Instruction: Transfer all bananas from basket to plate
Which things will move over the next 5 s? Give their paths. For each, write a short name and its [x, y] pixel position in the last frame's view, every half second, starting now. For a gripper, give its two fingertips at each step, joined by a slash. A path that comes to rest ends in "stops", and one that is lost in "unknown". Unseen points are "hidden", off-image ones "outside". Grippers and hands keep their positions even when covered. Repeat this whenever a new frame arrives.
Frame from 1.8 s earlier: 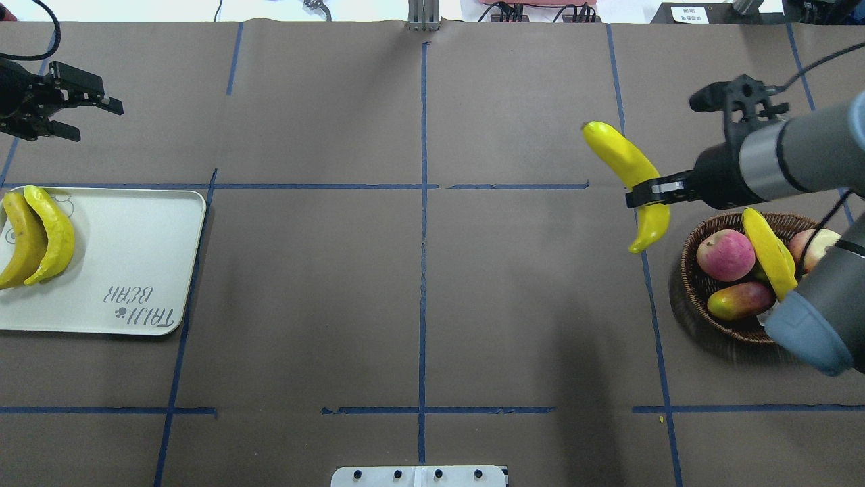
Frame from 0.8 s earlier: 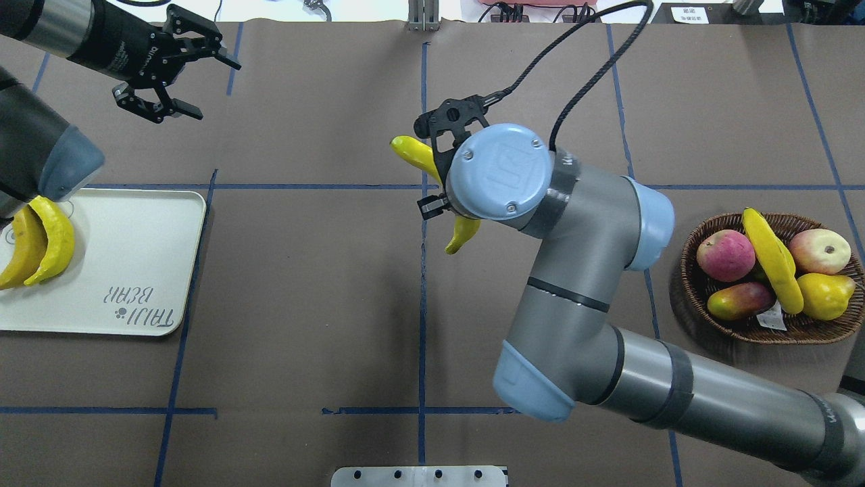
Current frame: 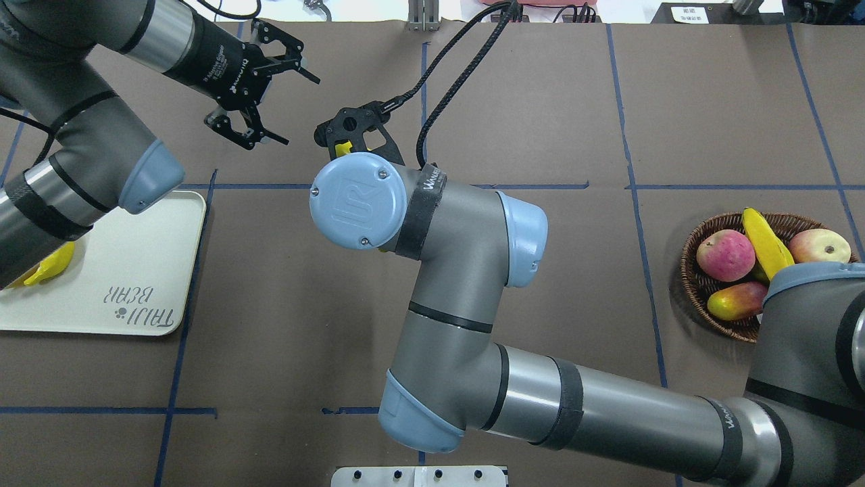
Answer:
yellow banana: [354, 187] [343, 187] [343, 187] [341, 188] [338, 191] [336, 191] [333, 191] [285, 186] [218, 189] [137, 206] [73, 238]
robot's left gripper: [294, 145]/[323, 91] [322, 176]/[349, 129] [332, 185]/[356, 143] [334, 181]/[357, 140] [338, 176]/[354, 149] [340, 174]/[351, 155] [337, 175]/[348, 156] [293, 172]/[304, 155] [189, 164]/[202, 148] [98, 191]/[113, 179] [67, 211]/[82, 201]
robot's right gripper: [382, 197]/[406, 186] [375, 195]/[399, 184] [374, 195]/[398, 185] [370, 202]/[394, 191] [368, 203]/[392, 192] [359, 205]/[397, 188] [342, 209]/[399, 184] [348, 192]/[408, 169] [410, 170]/[468, 151] [480, 171]/[534, 148] [493, 176]/[546, 153]

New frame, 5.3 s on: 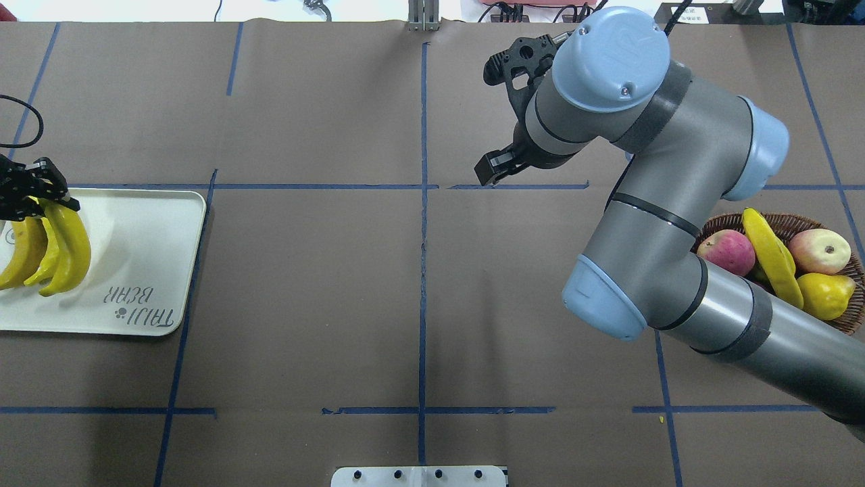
yellow banana: [69, 245] [70, 247] [84, 237] stops
robot's left gripper: [60, 218]/[76, 208] [53, 217]/[77, 202] [35, 189]/[75, 161] [71, 143]/[110, 116] [92, 149]/[132, 124] [102, 156]/[143, 133] [102, 160]/[143, 137] stops
robot's right gripper: [494, 177]/[547, 154] [495, 179]/[548, 156] [533, 193]/[587, 169] [640, 242]/[698, 219] [688, 262]/[749, 244] [722, 276]/[778, 255] [764, 279]/[814, 253] [774, 278]/[822, 254] [765, 281]/[811, 257] [766, 287]/[810, 264] [770, 288]/[810, 266]

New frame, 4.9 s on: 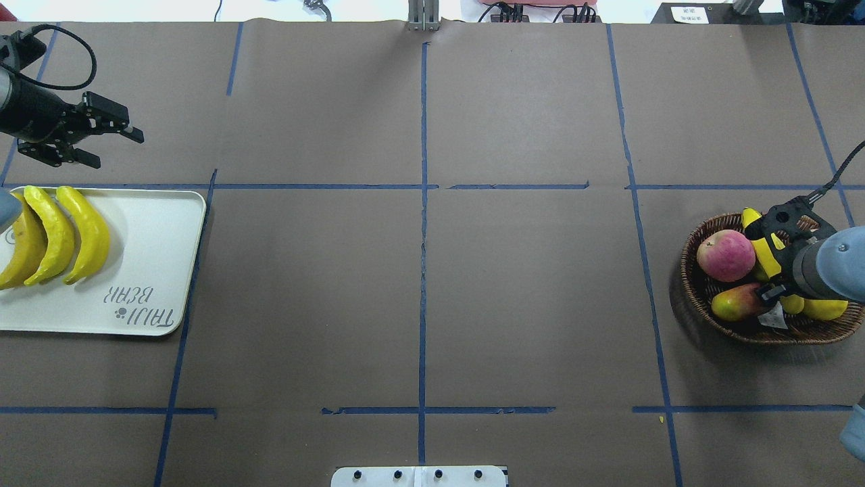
yellow banana: [773, 258] [772, 258] [760, 244] [746, 227] [661, 212] [569, 196] [483, 182] [407, 171] [358, 165] [348, 167] [339, 169]
robot's left gripper: [101, 163]/[142, 140] [101, 163]/[141, 141] [101, 164]/[142, 141] [103, 164]/[144, 141] [111, 157]/[151, 135] [151, 131]/[191, 105] [228, 131]/[267, 109] [276, 127]/[315, 109] [318, 140]/[358, 124] [335, 153]/[373, 138] [352, 152]/[367, 146]
robot's right gripper: [770, 289]/[810, 266] [777, 283]/[796, 272] [786, 273]/[805, 262] [754, 252]/[773, 240] [643, 222]/[663, 214] [545, 210]/[566, 206] [460, 206]/[479, 206] [380, 187]/[399, 189] [338, 188]/[358, 191] [329, 187]/[349, 191] [328, 187]/[348, 190]

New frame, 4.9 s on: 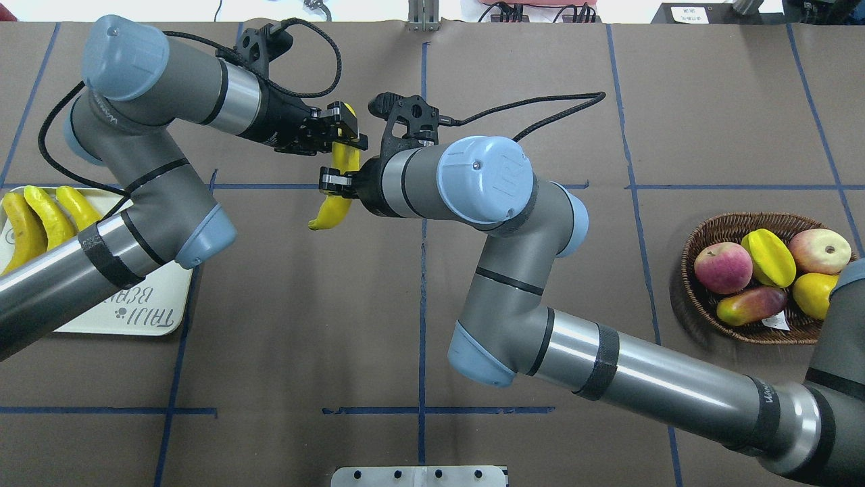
yellow banana: [339, 169] [338, 170] [331, 173] [289, 186] [223, 197] [164, 212] [124, 235] stops
robot's left gripper: [352, 152]/[367, 146] [351, 152]/[366, 147] [349, 152]/[362, 147] [308, 169]/[321, 163] [229, 166]/[243, 157] [153, 196]/[168, 187] [114, 212]/[128, 203] [105, 212]/[131, 196] [45, 179]/[91, 153] outside outside
robot's right gripper: [328, 187]/[348, 190] [323, 185]/[355, 191] [316, 181]/[371, 191] [378, 172]/[428, 183] [466, 170]/[516, 176] [559, 185]/[614, 176] [582, 191]/[637, 178] [583, 192]/[638, 178] [599, 182]/[654, 168] [694, 159]/[747, 141] [810, 155]/[861, 133]

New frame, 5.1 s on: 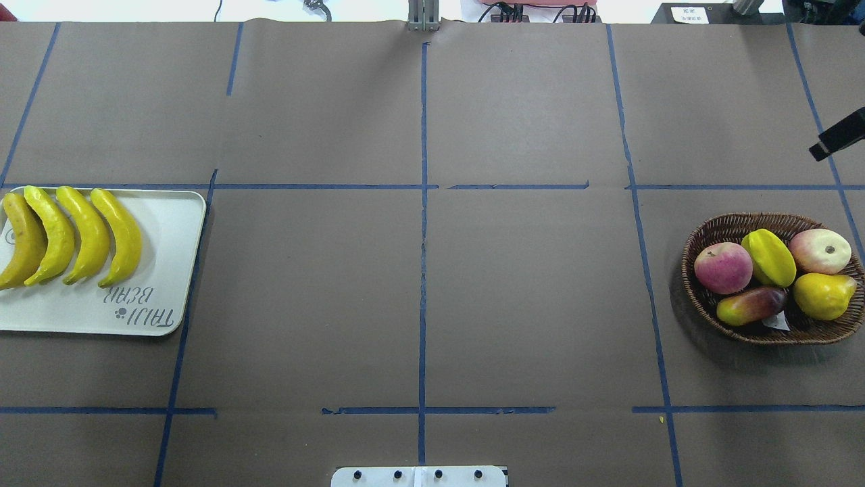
robot's right gripper: [822, 157]/outside outside outside outside outside outside outside outside outside outside outside

